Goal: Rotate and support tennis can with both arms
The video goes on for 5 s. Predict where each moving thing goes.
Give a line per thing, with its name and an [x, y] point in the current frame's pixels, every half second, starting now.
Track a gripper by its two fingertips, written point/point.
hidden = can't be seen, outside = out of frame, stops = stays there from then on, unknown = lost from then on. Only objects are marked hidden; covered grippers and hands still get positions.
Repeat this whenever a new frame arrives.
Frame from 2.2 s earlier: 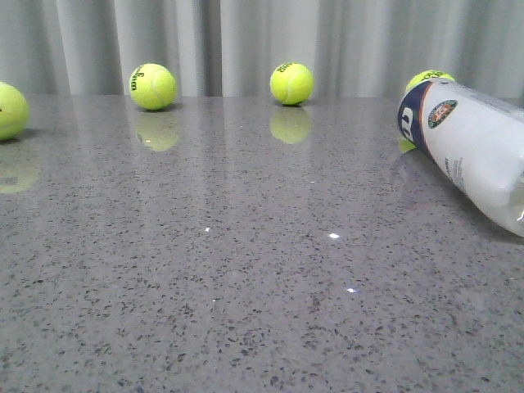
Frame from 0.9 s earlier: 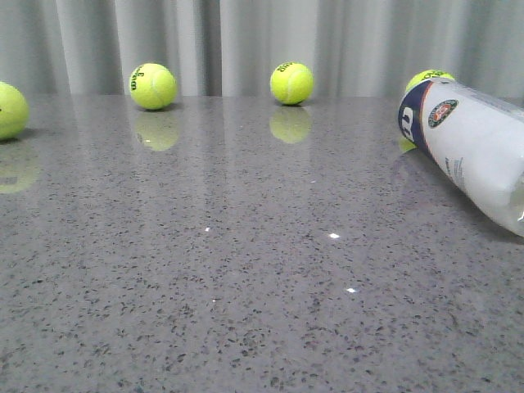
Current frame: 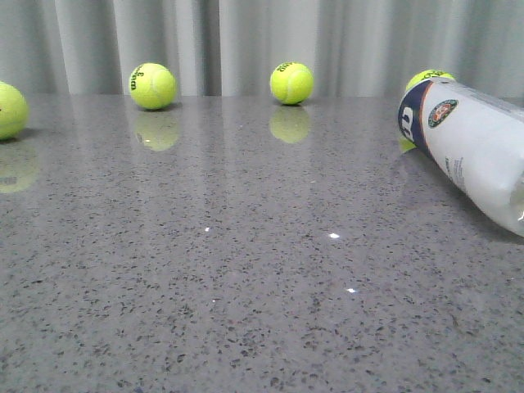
white Wilson tennis can: [475, 149] [475, 149] [475, 149] [452, 130] [360, 69] [323, 113] [294, 148] [291, 147] [289, 146] [287, 142] [287, 142]
robot's right gripper: outside outside [457, 106]/outside [441, 100]/[501, 113] [347, 55]/[369, 41] [318, 104]/[311, 78] [307, 139]/[300, 114] [304, 145]/[296, 114] [305, 83]/[304, 54] [402, 3]/[402, 3] outside

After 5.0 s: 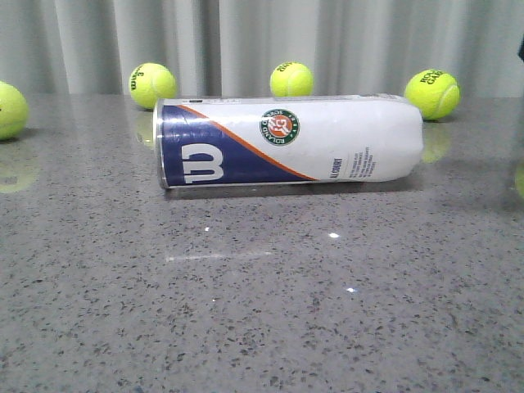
white Wilson tennis can: [287, 142] [287, 142] [287, 141] [287, 142] [287, 142] [287, 142] [287, 141] [287, 140] [290, 139] [296, 139] [305, 117]
robot's left gripper: outside outside outside outside outside outside outside outside [118, 100]/[167, 61] [187, 127]/[232, 90] [221, 98]/[230, 89]

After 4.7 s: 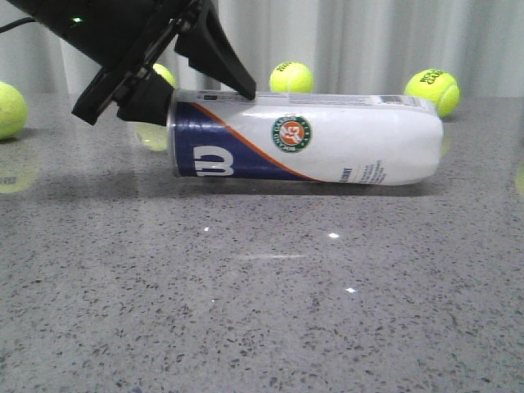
white Wilson tennis can: [305, 137] [305, 103] [231, 26] [181, 43] [132, 60] [114, 66] [145, 56] [167, 53] [171, 53] stops
robot's left gripper: [200, 120]/[233, 92] [225, 59]/[229, 55] outside outside outside outside outside outside outside outside outside

